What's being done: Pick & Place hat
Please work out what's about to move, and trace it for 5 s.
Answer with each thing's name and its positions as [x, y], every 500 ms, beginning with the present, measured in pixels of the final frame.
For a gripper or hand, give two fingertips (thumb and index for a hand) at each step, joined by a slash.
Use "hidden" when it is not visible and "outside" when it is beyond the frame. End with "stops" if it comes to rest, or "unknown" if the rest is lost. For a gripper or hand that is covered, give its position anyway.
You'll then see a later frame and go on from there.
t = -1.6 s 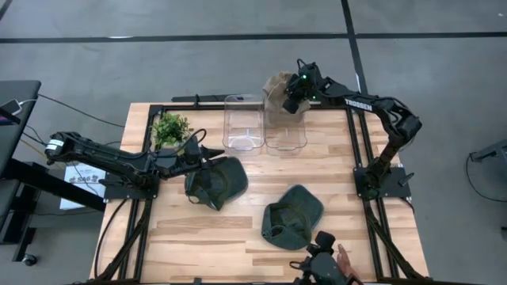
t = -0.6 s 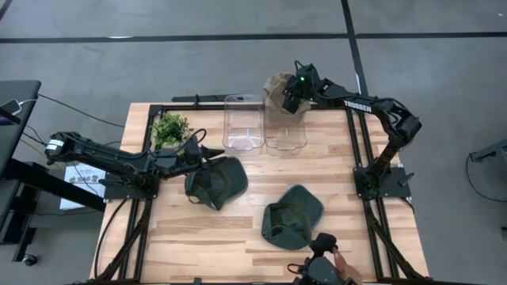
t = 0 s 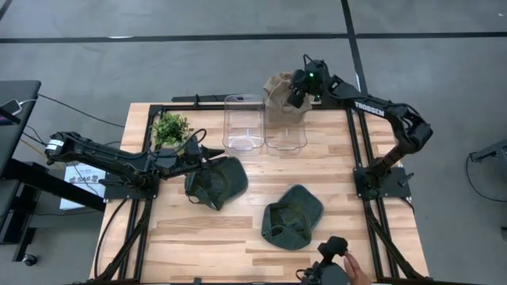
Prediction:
robot's right gripper: [291, 84]/[297, 74] [295, 88]/[302, 78] [292, 147]/[292, 138] [294, 189]/[291, 181] [290, 199]/[287, 192] [289, 201]/[287, 195] [286, 199]/[283, 192] [286, 195]/[284, 189] [289, 196]/[287, 189] [289, 195]/[288, 190] [292, 194]/[292, 194]

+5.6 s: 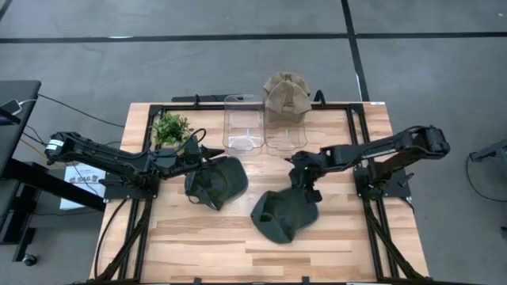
dark green cap: [284, 215] [279, 193] [288, 158] [292, 153] [290, 145] [288, 137] [285, 138] [285, 138] [285, 141] stops
robot's left gripper: [225, 152]/[227, 157] [225, 152]/[227, 157] [225, 152]/[227, 157] [225, 152]/[227, 157] [225, 152]/[227, 157] [237, 164]/[237, 170] [270, 173]/[269, 181] [284, 180]/[281, 186] [292, 154]/[290, 159] [305, 155]/[303, 160] [295, 122]/[295, 127]
robot's right gripper: [292, 187]/[292, 187] [298, 170]/[298, 170] [316, 151]/[316, 151] [321, 141]/[321, 141] [326, 133]/[326, 133] [319, 140]/[319, 140] [317, 141]/[317, 141] [317, 140]/[317, 140] [318, 143]/[318, 142] [316, 145]/[316, 145] [317, 150]/[317, 150]

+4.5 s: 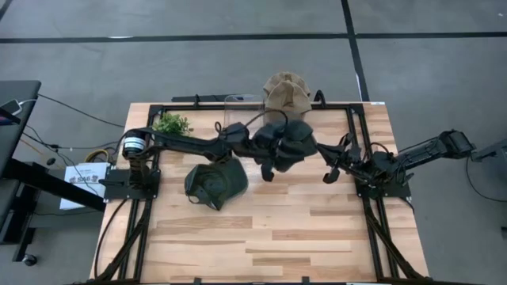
robot's left gripper: [305, 155]/[303, 160] [295, 122]/[295, 127] [295, 150]/[293, 156] [305, 166]/[304, 172] [301, 136]/[301, 142] [298, 134]/[298, 141] [300, 171]/[298, 178] [306, 167]/[306, 173] [302, 134]/[303, 140] [299, 148]/[298, 155] [290, 184]/[287, 192]

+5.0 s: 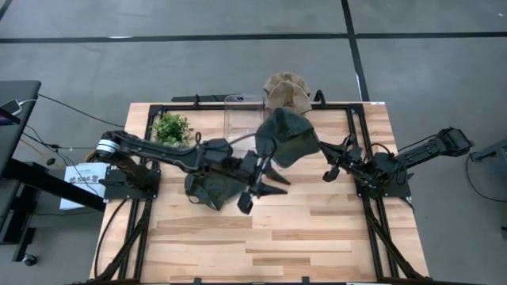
dark green cap: [287, 137] [283, 130] [279, 123] [275, 116] [273, 117] [271, 119] [271, 129] [270, 154] [269, 164] stops
robot's left gripper: [290, 184]/[287, 192] [279, 178]/[280, 184] [270, 147]/[272, 152] [269, 140]/[271, 144] [269, 139]/[271, 143] [269, 139]/[269, 139] [259, 143]/[259, 144] [254, 166]/[254, 166] [251, 171]/[251, 171] stops
robot's right gripper: [319, 143]/[319, 143] [321, 140]/[321, 140] [326, 129]/[326, 129] [307, 127]/[307, 127] [303, 135]/[303, 135] [303, 134]/[304, 133] [310, 126]/[316, 122] [314, 131]/[321, 124] [291, 146]/[293, 137] [276, 148]/[277, 136] [280, 158]/[280, 144]

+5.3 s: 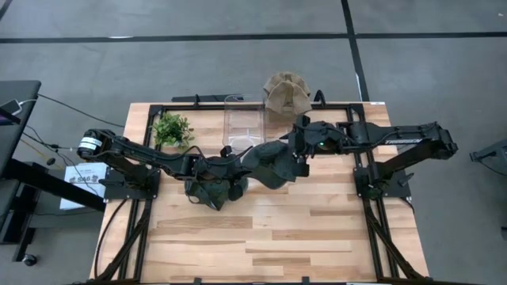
dark green cap: [269, 164] [270, 162] [270, 162] [272, 162] [279, 158] [284, 164] [289, 168] [290, 170] [288, 182] stops
robot's left gripper: [251, 171]/[251, 172] [251, 171]/[251, 172] [251, 171]/[252, 172] [252, 170]/[253, 173] [251, 163]/[253, 172] [227, 156]/[230, 165] [218, 159]/[220, 168] stops
robot's right gripper: [279, 154]/[280, 140] [278, 142]/[280, 131] [279, 136]/[279, 136] [277, 144]/[277, 143] [280, 143]/[280, 143] [290, 142]/[290, 142] [301, 151]/[301, 151] [301, 152]/[301, 152] [296, 167]/[296, 167] stops

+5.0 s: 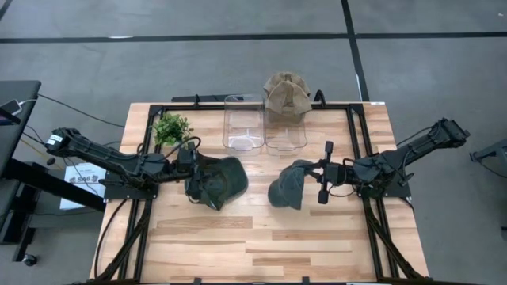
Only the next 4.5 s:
dark green cap: [289, 185] [288, 183] [275, 145] [259, 119] [246, 100] stops
operator's hand: outside outside outside outside [266, 278]/[269, 270] [269, 258]/[275, 247] [271, 246]/[275, 234] [272, 243]/[273, 231] outside outside
robot's left gripper: [221, 161]/[222, 170] [221, 160]/[222, 170] [221, 156]/[223, 164] [219, 139]/[223, 148] [219, 139]/[223, 147] [219, 139]/[223, 148] [219, 139]/[223, 148] [219, 140]/[223, 148] [221, 146]/[223, 154] [223, 152]/[224, 161]
robot's right gripper: [297, 168]/[297, 168] [298, 164]/[298, 164] [287, 123]/[287, 123] [246, 76]/[246, 76] [238, 83]/[238, 83] [247, 78]/[247, 78] [244, 77]/[246, 74] [245, 73]/[249, 62] [269, 92]/[267, 82] [280, 140]/[279, 137]

